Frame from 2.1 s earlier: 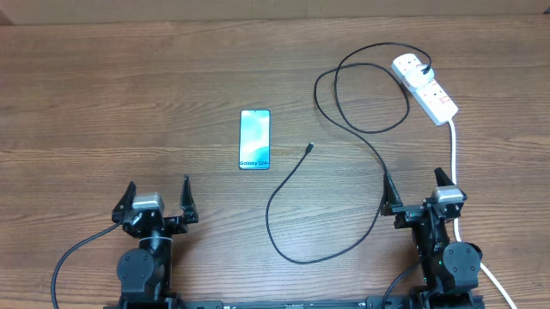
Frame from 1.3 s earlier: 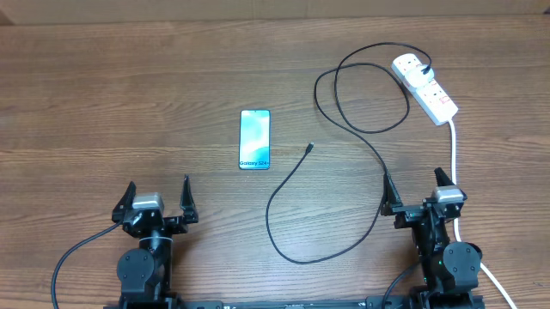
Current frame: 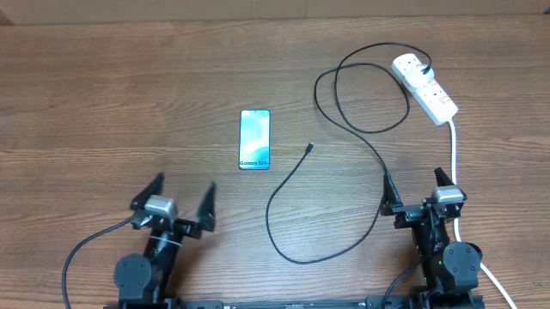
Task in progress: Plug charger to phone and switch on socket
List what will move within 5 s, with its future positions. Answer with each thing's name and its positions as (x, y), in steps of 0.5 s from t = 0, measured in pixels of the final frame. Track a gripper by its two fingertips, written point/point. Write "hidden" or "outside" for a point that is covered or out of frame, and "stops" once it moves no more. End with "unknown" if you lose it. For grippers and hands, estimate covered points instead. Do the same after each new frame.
robot's left gripper: (165, 175)/(210, 184) (171, 174)/(223, 205) (145, 170)/(206, 202) (179, 100)/(225, 125) (202, 100)/(245, 113) (214, 102)/(265, 116) (202, 136)/(253, 134) (212, 132)/(260, 128) (221, 120)/(268, 116) (226, 118)/(271, 116) (230, 118)/(273, 116)

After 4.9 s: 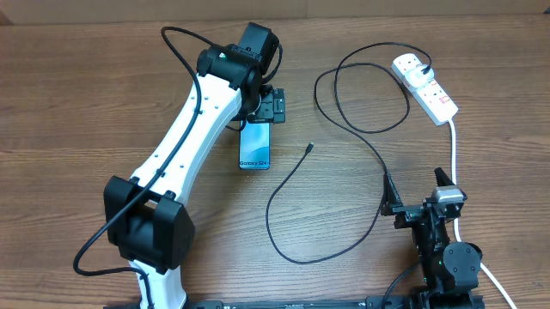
robot's left gripper: (230, 117)/(273, 115) (230, 118)/(273, 115) (232, 119)/(274, 117) (237, 130)/(277, 130) (236, 129)/(275, 128) (237, 136)/(275, 135) stops

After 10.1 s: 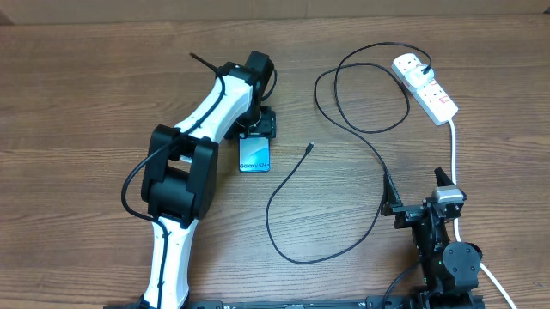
blue-screen Galaxy smartphone: (254, 142) (257, 147) (259, 152) (259, 155) (257, 155) (256, 155) (255, 155) (256, 154) (257, 152) (257, 136) (254, 137)
robot's left gripper: (240, 140)/(268, 138) (244, 146)/(271, 142) (245, 148)/(271, 144) (250, 151)/(275, 145) (243, 149)/(271, 145) (233, 151)/(271, 149) (236, 156)/(273, 154) (239, 156)/(273, 155) (242, 149)/(271, 149) (239, 135)/(270, 134) (234, 137)/(269, 137)

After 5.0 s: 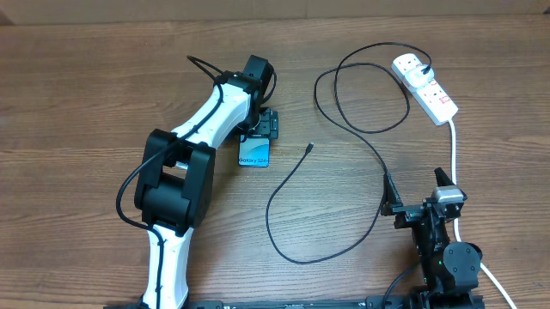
blue-screen Galaxy smartphone: (254, 137) (254, 139) (253, 140) (254, 143) (256, 149) (260, 131) (265, 110) (268, 102) (270, 101) (277, 103) (284, 105)
robot's left gripper: (234, 137)/(269, 137) (238, 137)/(267, 139) (240, 137)/(265, 138) (242, 146)/(267, 145) (244, 149)/(269, 144) (255, 137)/(273, 122) (260, 116)/(269, 93) (264, 111)/(270, 86) (267, 111)/(272, 85) (281, 117)/(287, 92) (284, 118)/(290, 91)
robot's right gripper: (389, 175)/(436, 169) (389, 175)/(436, 169) (389, 175)/(436, 169) (389, 175)/(436, 169) (389, 175)/(436, 169) (389, 175)/(436, 169) (372, 181)/(413, 166) (382, 177)/(417, 158) (323, 124)/(341, 120) (294, 117)/(328, 124) (285, 114)/(313, 122)

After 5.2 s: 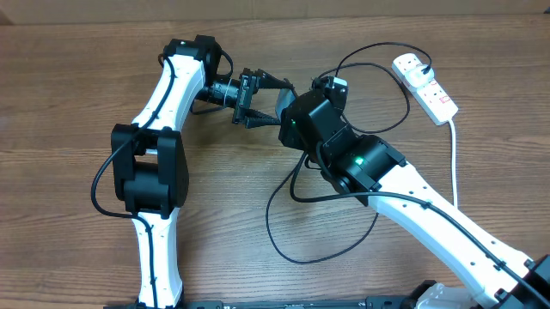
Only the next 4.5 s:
blue-screen Galaxy smartphone: (286, 106) (285, 106) (285, 106) (284, 106) (283, 106) (282, 106) (281, 104) (279, 102) (244, 102) (205, 105)
robot's left gripper: (284, 118)/(290, 91) (283, 119)/(290, 93) (282, 120)/(290, 93) (282, 121)/(290, 93) (283, 115)/(291, 87) (285, 106)/(289, 93) (287, 100)/(287, 100) (284, 96)/(284, 96) (259, 96)/(259, 96) (202, 93)/(202, 93)
robot's right gripper: (288, 115)/(310, 121) (287, 113)/(302, 117) (290, 116)/(297, 118) (295, 116)/(295, 116) (298, 113)/(298, 113) (291, 114)/(291, 114) (289, 107)/(289, 119) (281, 94)/(299, 119) (304, 96)/(328, 108) (306, 122)/(318, 128)

